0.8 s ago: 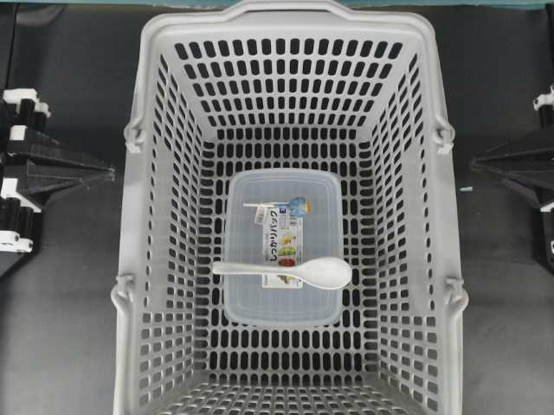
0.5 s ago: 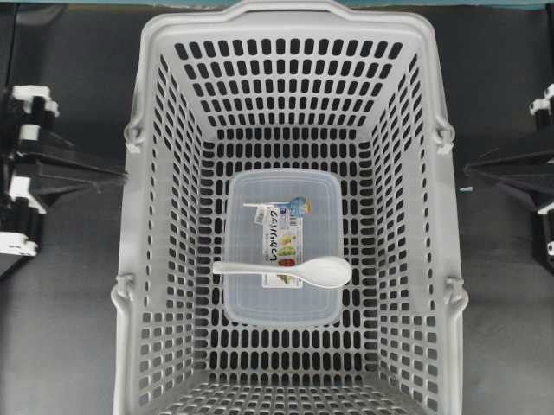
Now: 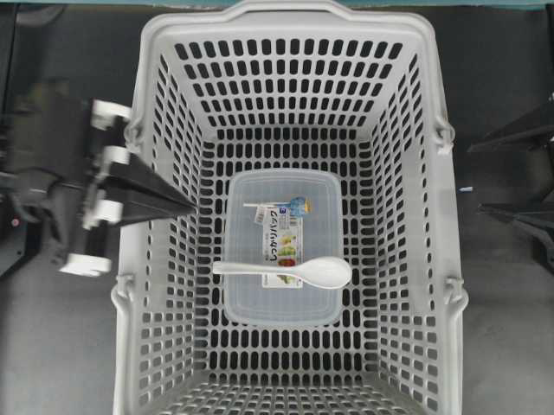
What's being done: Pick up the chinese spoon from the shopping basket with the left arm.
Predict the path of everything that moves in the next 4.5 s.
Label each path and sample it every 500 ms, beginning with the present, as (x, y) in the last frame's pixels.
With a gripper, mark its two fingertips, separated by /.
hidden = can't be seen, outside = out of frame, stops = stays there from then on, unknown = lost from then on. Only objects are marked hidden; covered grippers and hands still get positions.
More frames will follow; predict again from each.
white chinese spoon: (289, 271) (289, 271) (289, 271) (289, 271) (294, 267) (302, 260) stops
robot's left gripper: (196, 207)/(195, 213) (266, 227)/(260, 270) (287, 245)/(281, 303) (280, 262)/(278, 288) (290, 260)/(289, 274) (293, 247)/(292, 263) stops
robot's right gripper: (498, 220)/(486, 142) (500, 222)/(488, 146) (509, 220)/(495, 143) (509, 220)/(495, 143) (508, 220)/(495, 144) (509, 220)/(495, 144) (508, 220)/(495, 144) (513, 220)/(499, 143) stops

